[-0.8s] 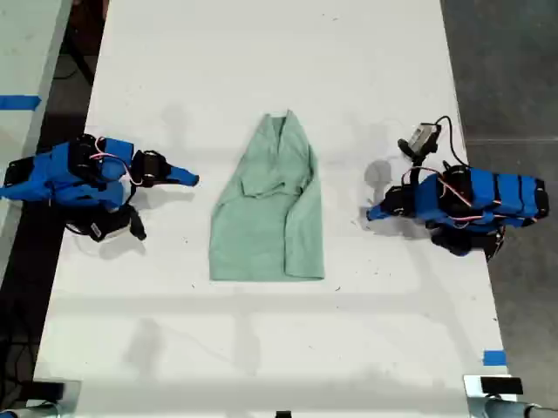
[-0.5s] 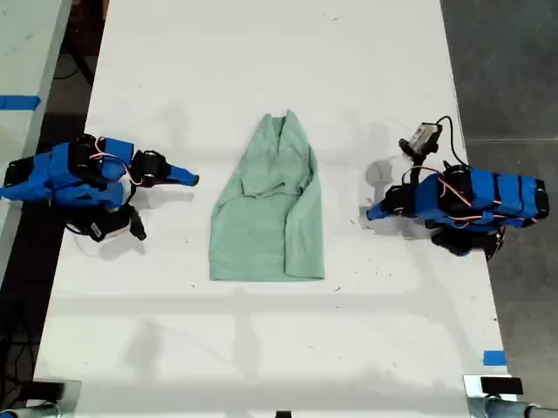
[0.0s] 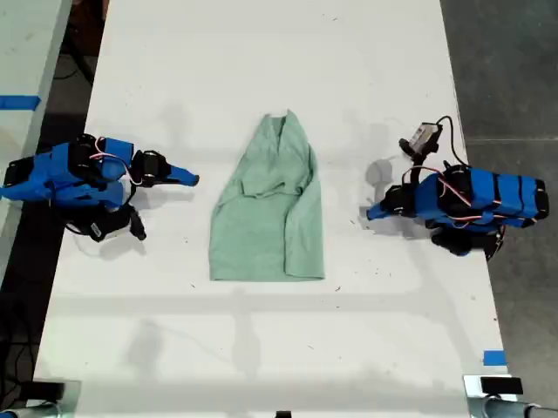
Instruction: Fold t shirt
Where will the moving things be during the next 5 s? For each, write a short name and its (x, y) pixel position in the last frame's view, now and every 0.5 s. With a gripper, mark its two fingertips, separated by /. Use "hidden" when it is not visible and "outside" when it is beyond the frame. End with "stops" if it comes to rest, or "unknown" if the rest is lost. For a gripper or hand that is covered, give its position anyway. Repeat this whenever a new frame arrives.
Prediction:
green t-shirt: (270, 209) (270, 209) (270, 209) (268, 210) (258, 215) (262, 215) (269, 214) (276, 213) stops
robot's left gripper: (199, 182)/(199, 182) (199, 182)/(199, 182) (197, 204)/(197, 204) (219, 233)/(201, 233) (221, 235)/(219, 235) (238, 237)/(238, 237) (272, 238)/(272, 238) (289, 234)/(275, 232) (298, 222)/(284, 225) (297, 222)/(285, 224) (202, 176)/(202, 176)

